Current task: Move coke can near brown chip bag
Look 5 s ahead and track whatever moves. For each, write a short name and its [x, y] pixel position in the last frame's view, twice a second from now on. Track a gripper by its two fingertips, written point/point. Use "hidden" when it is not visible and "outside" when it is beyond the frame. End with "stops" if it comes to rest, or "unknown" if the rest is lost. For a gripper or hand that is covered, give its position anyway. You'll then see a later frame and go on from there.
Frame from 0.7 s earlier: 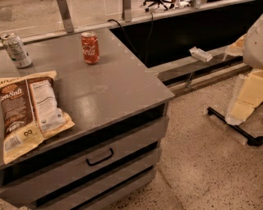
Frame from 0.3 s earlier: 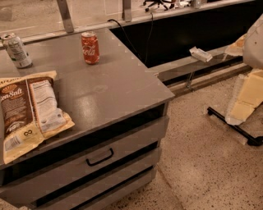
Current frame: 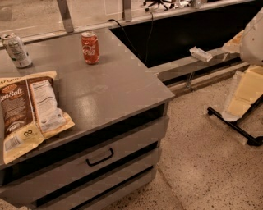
robot gripper: [228, 119]/[224, 49] [190, 90]/[186, 31] [148, 64]/[148, 16] [145, 58]/[146, 9] [142, 52]/[144, 2] [137, 48]/[139, 0] [133, 44]/[138, 0] [131, 48]/[136, 2] [127, 53]/[131, 7] [117, 50]/[128, 11] [108, 49]/[123, 18]

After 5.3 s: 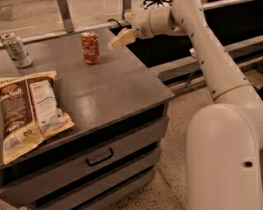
red coke can: [90, 48] [90, 48] [90, 48] [90, 48] [90, 48] [87, 45] [83, 42] [79, 42] [73, 47] [62, 60] [55, 69]
robot gripper: [110, 47]/[125, 16] [104, 49]/[119, 20] [96, 51]/[111, 25] [91, 54]/[104, 30] [85, 57]/[96, 36] [81, 51]/[90, 34] [77, 46]/[85, 32] [73, 45]/[79, 32] [67, 50]/[73, 36] [56, 64]/[62, 48] [49, 73]/[56, 56]

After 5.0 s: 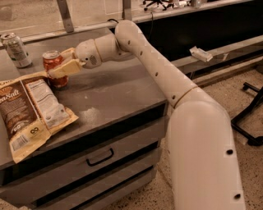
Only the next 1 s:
robot gripper: [49, 73]/[56, 56] [48, 77]/[54, 58] [51, 82]/[52, 55]

